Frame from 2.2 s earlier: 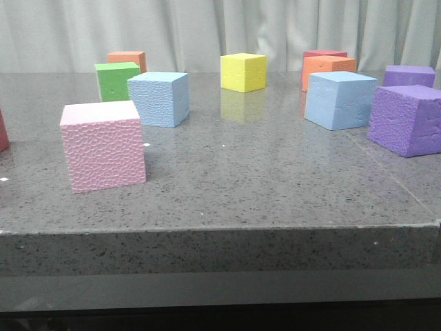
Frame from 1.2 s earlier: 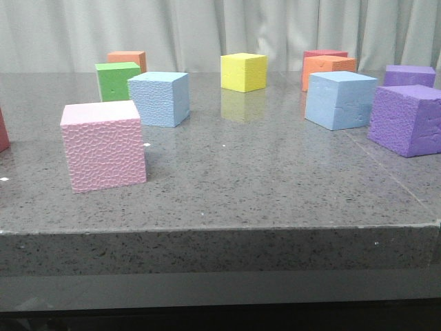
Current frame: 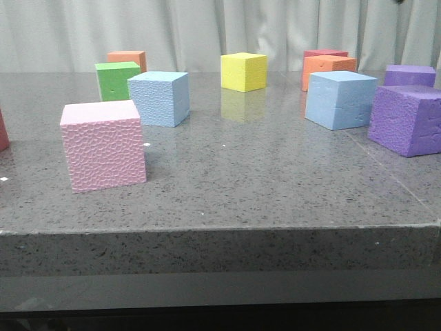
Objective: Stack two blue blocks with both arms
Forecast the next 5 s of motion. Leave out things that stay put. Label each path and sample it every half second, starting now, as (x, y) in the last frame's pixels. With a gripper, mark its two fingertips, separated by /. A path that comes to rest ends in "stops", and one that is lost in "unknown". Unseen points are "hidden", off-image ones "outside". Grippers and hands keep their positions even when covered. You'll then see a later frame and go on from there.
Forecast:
smooth light blue block: (340, 100) (339, 94) (337, 88) (324, 82) (266, 77) (232, 84) (229, 103) stops
robot's right gripper: outside (312, 56)/(356, 57) (312, 85)/(349, 84) (307, 51)/(340, 52) (223, 36)/(257, 41) (210, 71)/(243, 73) (207, 53)/(248, 57) outside outside outside outside

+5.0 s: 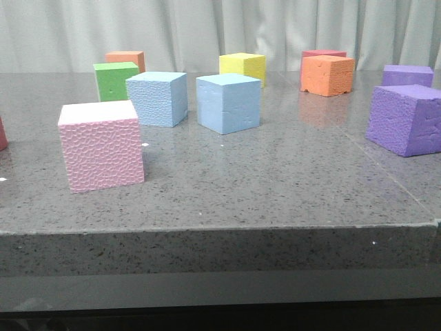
textured light blue block: (158, 99) (158, 99) (158, 99) (158, 99) (158, 99) (159, 93) (159, 68) (161, 44) (200, 35) (224, 27) (227, 46)
robot's left gripper: outside outside (76, 2)/outside (129, 46)/(171, 46) (139, 78)/(179, 80) (140, 82)/(174, 85) (145, 61)/(170, 62) (140, 24)/(166, 22) (183, 13)/(210, 9) (204, 2)/outside (209, 34)/(235, 32)

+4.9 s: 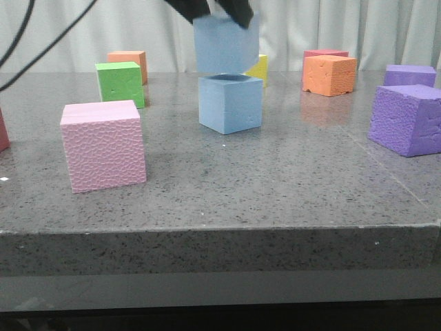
textured light blue block: (227, 44) (228, 53) stops
robot's left gripper: (206, 23)/(232, 21) (209, 35)/(236, 33) (200, 41)/(245, 39) outside outside outside outside outside outside outside outside

